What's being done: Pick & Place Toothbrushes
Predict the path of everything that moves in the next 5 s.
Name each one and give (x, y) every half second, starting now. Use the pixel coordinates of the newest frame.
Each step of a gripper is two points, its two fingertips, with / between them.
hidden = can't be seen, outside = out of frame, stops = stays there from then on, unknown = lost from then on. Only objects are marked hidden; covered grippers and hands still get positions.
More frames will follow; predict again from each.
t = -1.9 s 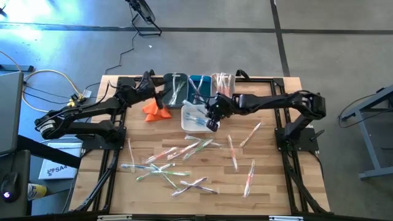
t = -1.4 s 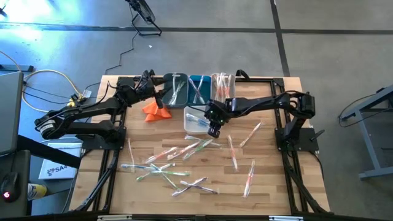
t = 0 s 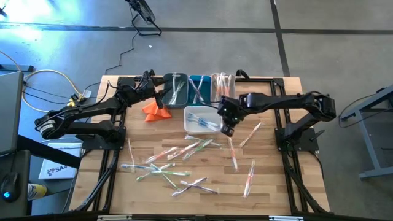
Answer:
robot's right gripper: (224, 123)/(224, 123) (227, 128)/(227, 128) (222, 127)/(222, 127) (219, 128)/(219, 128) (233, 125)/(233, 124) (244, 124)/(244, 124) (244, 131)/(244, 131) (241, 122)/(241, 122) (246, 126)/(246, 126) (244, 134)/(249, 135) (247, 141)/(252, 142)

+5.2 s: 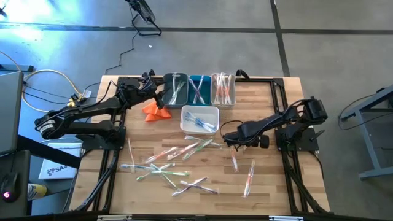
wrapped orange toothbrush: (249, 136) (248, 135) (250, 135) (251, 130) (251, 115) (240, 97) (220, 85) stops
robot's right gripper: (248, 142)/(252, 143) (249, 142)/(250, 142) (252, 142)/(252, 142) (255, 140)/(255, 140) (252, 125)/(252, 125) (242, 107)/(242, 107) (227, 96)/(227, 96) stops

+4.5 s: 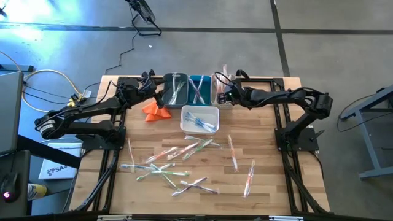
robot's right gripper: (227, 93)/(227, 92) (227, 93)/(227, 93) (226, 97)/(230, 96) (222, 100)/(225, 100) (225, 100)/(227, 99) (231, 121)/(232, 120) (230, 135)/(232, 135) (246, 143)/(247, 143) (242, 132)/(244, 132) (241, 118)/(241, 118) (222, 102)/(222, 102)

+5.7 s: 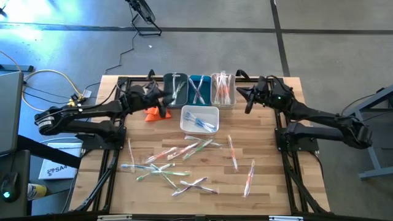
robot's left gripper: (173, 93)/(176, 98) (177, 112)/(178, 118) (177, 113)/(178, 118) (178, 118)/(179, 123) (172, 115)/(174, 121) (169, 117)/(172, 122) (180, 121)/(182, 127) (184, 132)/(185, 138) (183, 136)/(184, 143) (180, 152)/(180, 158) (177, 167)/(177, 174)

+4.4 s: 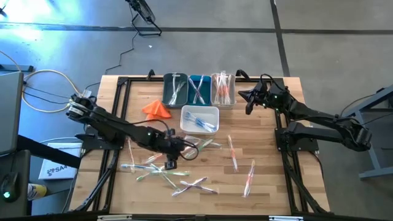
wrapped green toothbrush: (171, 173) (171, 173) (171, 173) (170, 173) (170, 173) (168, 173) (165, 165) (166, 143) (169, 114) (172, 85) (176, 73)
robot's left gripper: (180, 148)/(181, 155) (178, 164)/(178, 171) (175, 168)/(175, 175) (172, 169)/(172, 175) (171, 171)/(172, 177) (170, 172)/(170, 174) (169, 168)/(169, 169) (172, 148)/(172, 149) (172, 115)/(172, 116) (168, 83)/(168, 84) (175, 68)/(176, 69)
robot's right gripper: (238, 92)/(238, 92) (239, 93)/(239, 93) (239, 96)/(239, 96) (239, 98)/(239, 98) (239, 99)/(239, 99) stops

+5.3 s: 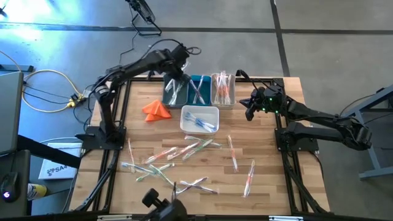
wrapped green toothbrush: (177, 76) (173, 82) (171, 87) (172, 88) (173, 89) stops
robot's left gripper: (177, 75)/(178, 75) (172, 80)/(173, 81) (171, 86)/(172, 86) (175, 87)/(176, 87) (175, 86)/(178, 88) (175, 86)/(178, 88) (174, 86)/(177, 88) (177, 91)/(179, 95) (176, 118)/(177, 123) (189, 127)/(190, 132) (196, 128)/(197, 133)

